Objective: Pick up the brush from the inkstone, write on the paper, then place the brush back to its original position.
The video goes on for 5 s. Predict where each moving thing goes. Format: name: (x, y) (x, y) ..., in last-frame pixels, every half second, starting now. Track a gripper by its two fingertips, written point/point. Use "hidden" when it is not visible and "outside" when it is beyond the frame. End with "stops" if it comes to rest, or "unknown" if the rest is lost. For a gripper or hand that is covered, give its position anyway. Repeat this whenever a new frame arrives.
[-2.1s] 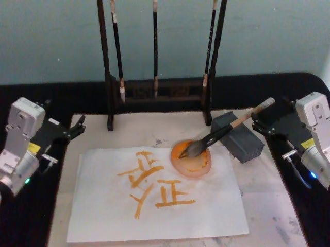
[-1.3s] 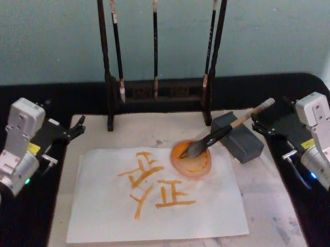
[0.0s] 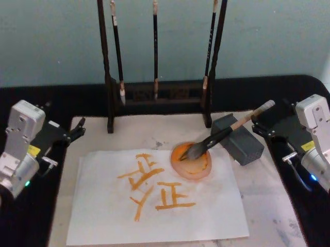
robot's right gripper: (253, 115)/(283, 98) (253, 115)/(283, 98) (258, 111)/(285, 107) (259, 109)/(278, 120) (252, 103)/(267, 118) (244, 100)/(258, 116) (242, 97)/(255, 114) (243, 98)/(254, 113) (246, 102)/(251, 110) (248, 105)/(250, 108) (247, 102)/(250, 105)

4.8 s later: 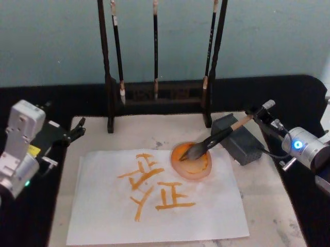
large calligraphy brush with wooden handle: (225, 131) (228, 118) (228, 104) (219, 97) (205, 105) (197, 118) (197, 125) (202, 132) (211, 141) (214, 151) (212, 154)
robot's right gripper: (248, 105)/(250, 108) (249, 88)/(251, 91) (249, 69)/(252, 71) (229, 54)/(233, 53) (202, 73)/(207, 70) (196, 84)/(201, 81) (194, 88)/(199, 85) (198, 98)/(203, 94) (208, 108)/(213, 103) (208, 122)/(213, 117) (205, 123)/(210, 118)

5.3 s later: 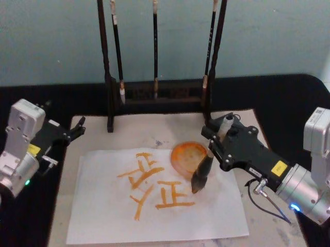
large calligraphy brush with wooden handle: (210, 155) (218, 155) (225, 155) (232, 152) (233, 135) (229, 118) (226, 117) (224, 121) (223, 122) (222, 125) (221, 127)
robot's right gripper: (204, 126)/(209, 121) (210, 129)/(214, 124) (218, 128)/(223, 123) (227, 126)/(232, 121) (232, 103)/(237, 98) (238, 77)/(243, 76) (243, 83)/(246, 85) (243, 89)/(246, 92) (241, 90)/(244, 93) (241, 92)/(243, 95) (239, 94)/(241, 97)

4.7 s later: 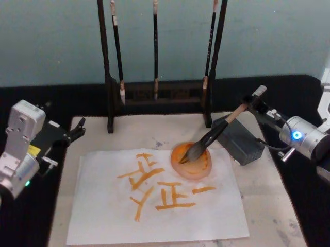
robot's right gripper: (240, 93)/(242, 96) (239, 95)/(241, 98) (238, 94)/(242, 98) (234, 90)/(244, 102) (233, 88)/(246, 104) (235, 91)/(248, 106) (240, 95)/(254, 109) (255, 104)/(269, 119) (256, 106)/(279, 108) (235, 126)/(264, 113) (231, 135)/(260, 119)

